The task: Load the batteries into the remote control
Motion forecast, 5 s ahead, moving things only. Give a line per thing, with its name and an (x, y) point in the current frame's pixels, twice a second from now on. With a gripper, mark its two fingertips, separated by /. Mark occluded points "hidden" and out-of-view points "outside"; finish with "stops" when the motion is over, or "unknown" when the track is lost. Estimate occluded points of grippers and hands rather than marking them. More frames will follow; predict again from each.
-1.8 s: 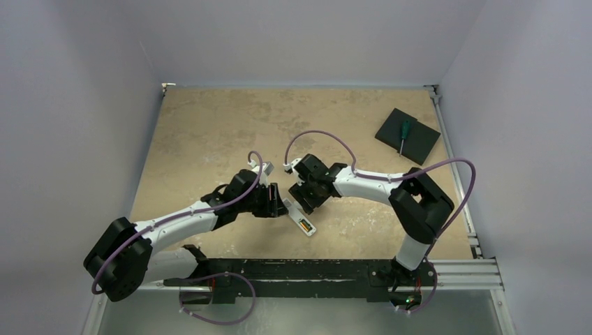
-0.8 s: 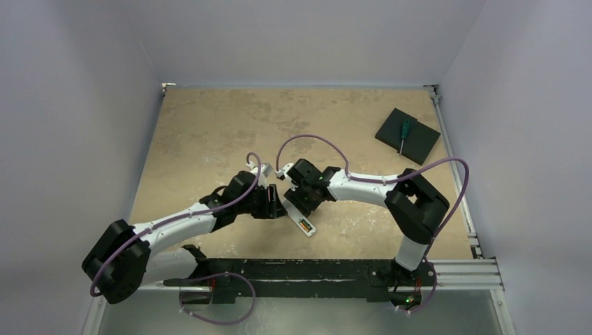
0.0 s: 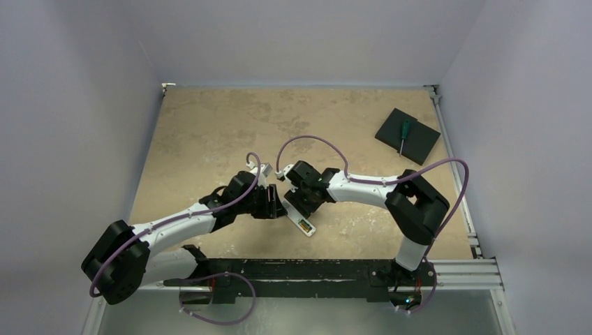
robot's left gripper: (277, 211)/(286, 212) (277, 211)/(286, 212) (276, 211)/(286, 212) (277, 212)/(287, 213) (290, 212)/(299, 212) (300, 208)/(307, 205) (303, 204)/(310, 201) (303, 203)/(309, 200) (290, 191)/(297, 189) (278, 193)/(287, 193) (277, 195)/(285, 195)
robot's right gripper: (303, 215)/(311, 207) (304, 214)/(309, 209) (306, 215)/(312, 210) (313, 213)/(318, 209) (315, 212)/(321, 208) (311, 210)/(316, 206) (312, 210)/(315, 207) (310, 211)/(320, 202) (311, 193)/(325, 186) (300, 170)/(314, 163) (303, 170)/(313, 165)

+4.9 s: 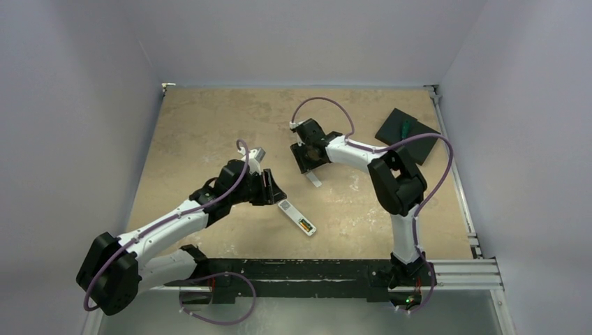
white battery cover: (314, 179) (324, 185) hidden hidden (336, 194) (336, 195) (336, 200) (336, 209) (330, 237) (328, 260) (330, 264)
robot's right gripper: (303, 170)/(313, 165) (312, 178)/(319, 175) (325, 201)/(331, 198) (323, 212)/(332, 210) (329, 185)/(340, 184) (330, 184)/(340, 182) (331, 187)/(339, 186) (330, 201)/(337, 200) (327, 233)/(332, 231) (323, 256)/(329, 253) (325, 258)/(337, 253)

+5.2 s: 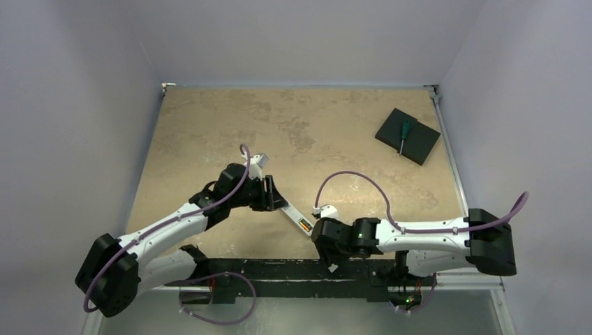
white battery cover: (330, 265) (330, 265) (330, 265) (329, 265) (329, 265) (330, 265) (330, 265) (330, 265) (331, 260) (318, 223) (306, 204)
robot's left gripper: (278, 202)/(287, 203) (278, 202)/(287, 203) (278, 203)/(287, 204) (278, 203)/(287, 204) (278, 203)/(287, 204) (278, 204)/(287, 204) (278, 204)/(287, 205) (278, 205)/(287, 205) (281, 209)/(289, 209) (286, 212)/(293, 212) (292, 208)/(298, 207)
robot's right gripper: (322, 262)/(334, 256) (319, 262)/(333, 255) (316, 258)/(330, 252) (316, 256)/(330, 250) (316, 253)/(329, 248) (317, 255)/(330, 250) (319, 255)/(329, 251) (321, 254)/(328, 252) (323, 249)/(329, 246) (311, 207)/(318, 205) (297, 191)/(303, 190)

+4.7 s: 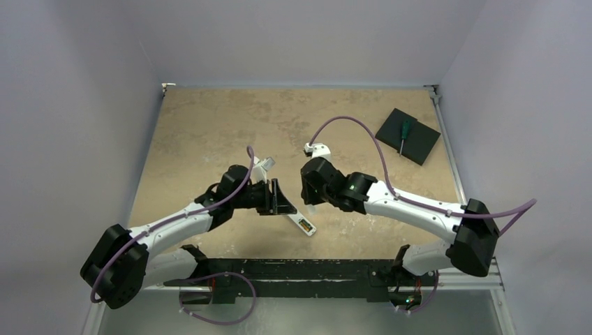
white battery cover: (311, 205) (302, 202) (300, 202) (299, 201) (298, 201) (298, 201) (298, 201) (298, 202) (297, 203) (299, 204) (315, 204)
robot's left gripper: (290, 210)/(296, 210) (294, 206)/(300, 204) (297, 204)/(300, 203) (299, 204)/(299, 203) (301, 205)/(301, 205) (302, 206)/(302, 206) (300, 210)/(300, 210) stops
robot's right gripper: (303, 194)/(310, 192) (294, 191)/(300, 189) (291, 189)/(297, 188) (288, 190)/(301, 187) (298, 192)/(311, 188) (300, 199)/(307, 194) (297, 199)/(302, 195) (296, 201)/(299, 198) (295, 202)/(296, 201) (294, 202)/(294, 202) (307, 198)/(307, 198)

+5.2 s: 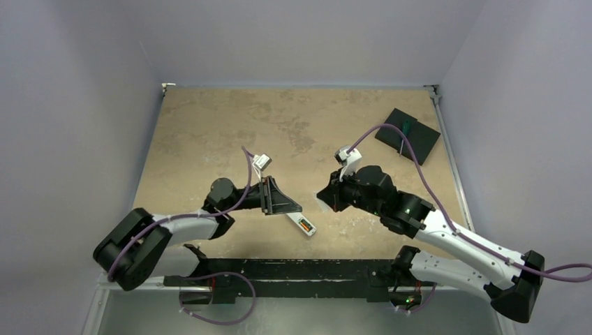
white battery cover: (323, 204) (323, 204) hidden hidden (311, 204) (310, 202) (308, 202) (307, 201) (306, 203) (303, 207) (298, 212)
robot's left gripper: (302, 207)/(302, 207) (301, 197)/(304, 197) (296, 195)/(299, 194) (296, 198)/(298, 196) (295, 199)/(298, 197) (296, 201)/(297, 198) (296, 200)/(297, 198) (297, 199)/(297, 198) (296, 200)/(296, 200) (295, 204)/(295, 204) (293, 209)/(294, 209)
robot's right gripper: (318, 194)/(318, 194) (315, 197)/(315, 197) (308, 203)/(308, 203) (303, 205)/(303, 205) (301, 206)/(301, 206) (300, 204)/(300, 204) (297, 205)/(297, 205) (297, 206)/(297, 204) (295, 213)/(297, 204) (303, 222)/(306, 207) (312, 223)/(315, 208)

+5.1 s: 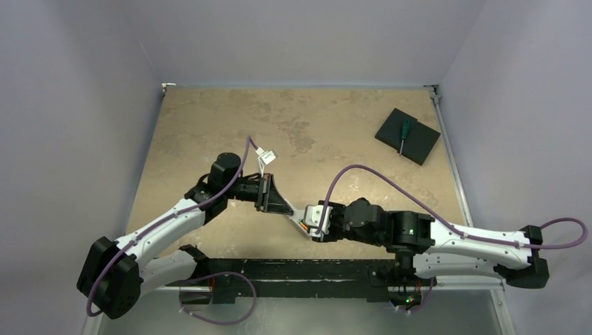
robot's left gripper: (293, 211)/(293, 211) (292, 216)/(292, 217) (292, 217)/(292, 217) (292, 217)/(292, 217) (291, 215)/(292, 216) (280, 201)/(286, 202) (269, 194)/(276, 195) (273, 199)/(280, 200) (277, 209)/(285, 208) (279, 215)/(287, 214) (284, 217)/(291, 215)
robot's right gripper: (310, 225)/(313, 210) (304, 229)/(305, 213) (302, 229)/(303, 215) (301, 226)/(302, 217) (301, 225)/(302, 217) (299, 230)/(302, 222) (300, 232)/(304, 226) (304, 229)/(308, 224) (313, 229)/(319, 226) stops

